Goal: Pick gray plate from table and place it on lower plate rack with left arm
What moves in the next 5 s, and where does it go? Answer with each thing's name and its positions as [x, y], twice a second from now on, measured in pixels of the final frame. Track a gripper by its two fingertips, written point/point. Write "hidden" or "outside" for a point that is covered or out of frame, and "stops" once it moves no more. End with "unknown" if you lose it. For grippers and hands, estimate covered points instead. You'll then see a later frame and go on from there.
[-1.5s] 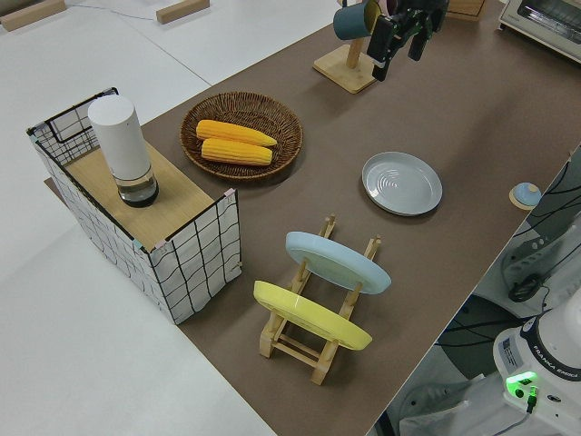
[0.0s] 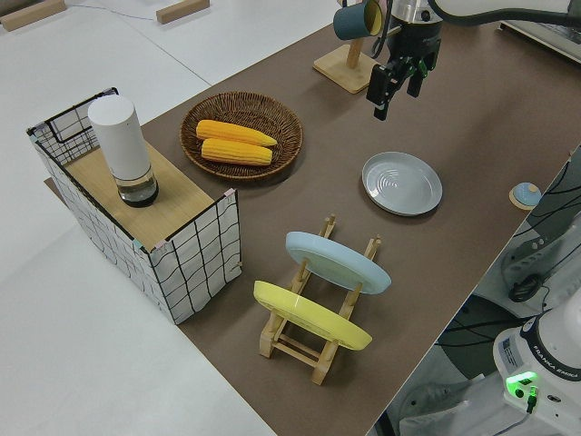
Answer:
gray plate: [402, 183] [402, 183] [402, 183] [402, 183] [402, 183] [402, 183] [401, 183] [400, 175] [405, 152] [412, 129] [416, 123]
black robot gripper: [379, 118]/[412, 95] [378, 143]/[409, 120] [376, 168]/[405, 144] [375, 191]/[401, 167] [373, 208]/[398, 183] [376, 208]/[392, 191] [379, 204]/[386, 197] [379, 193]/[383, 188] [383, 167]/[387, 161] [389, 143]/[392, 137] [392, 134]/[396, 129]

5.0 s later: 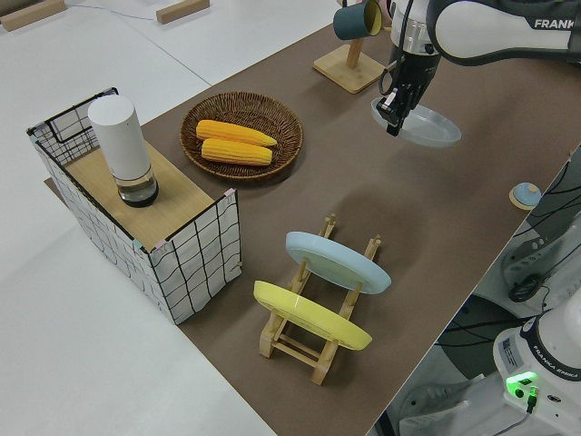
gray plate: [416, 123] [405, 142] [393, 161] [384, 180] [377, 198] [372, 212] [370, 218] [367, 222] [362, 223] stops
black robot gripper: [392, 134]/[396, 129] [384, 143]/[388, 138] [375, 151]/[379, 147] [369, 162]/[373, 158] [366, 180]/[370, 176] [364, 193]/[368, 189] [362, 200]/[365, 196] [358, 204]/[362, 201] [354, 202]/[361, 204] [353, 187]/[366, 194] [361, 159]/[381, 157]

